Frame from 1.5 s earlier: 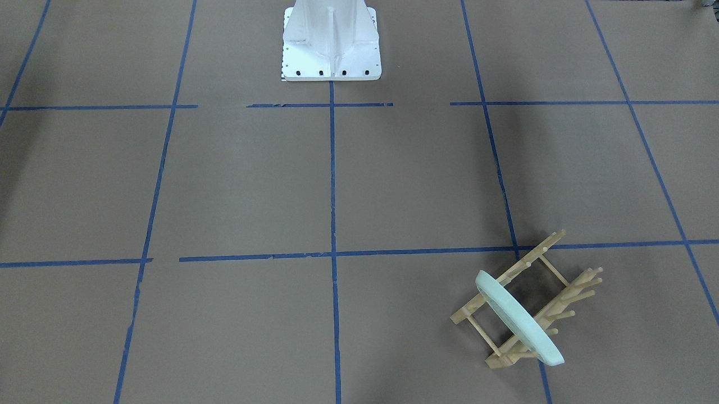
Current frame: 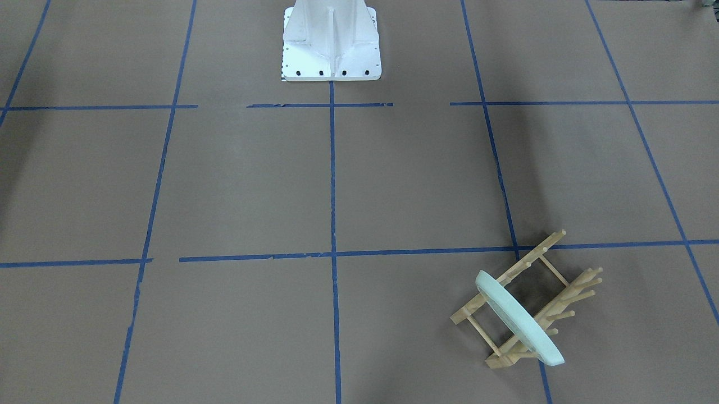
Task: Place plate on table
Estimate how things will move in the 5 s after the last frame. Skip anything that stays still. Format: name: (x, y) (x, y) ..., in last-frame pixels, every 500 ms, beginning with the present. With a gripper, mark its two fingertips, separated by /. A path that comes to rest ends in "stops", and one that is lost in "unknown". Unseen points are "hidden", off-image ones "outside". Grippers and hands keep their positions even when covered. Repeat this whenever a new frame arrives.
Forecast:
light green plate: (519, 318) (519, 318) (519, 318) (519, 318) (519, 318) (519, 318) (516, 307) (510, 283) (460, 228) (441, 198) (424, 171)
robot's left gripper: outside outside (629, 271)/(614, 278) (578, 298)/(571, 308) (548, 314)/(540, 322) (530, 326)/(524, 330) (522, 325)/(522, 325) (513, 281)/(513, 281) (447, 234)/(447, 234) (405, 198)/(404, 198) (391, 191)/(390, 192)

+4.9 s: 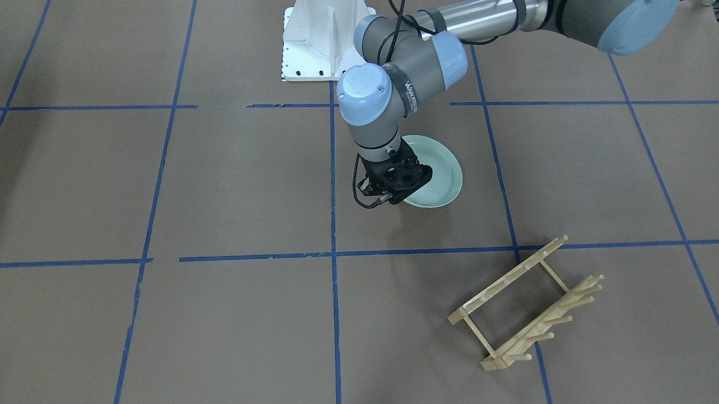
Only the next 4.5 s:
robot's left gripper: (392, 192)/(391, 193) (400, 183)/(387, 190) (480, 206)/(435, 222) (677, 220)/(620, 224) outside outside outside outside outside outside

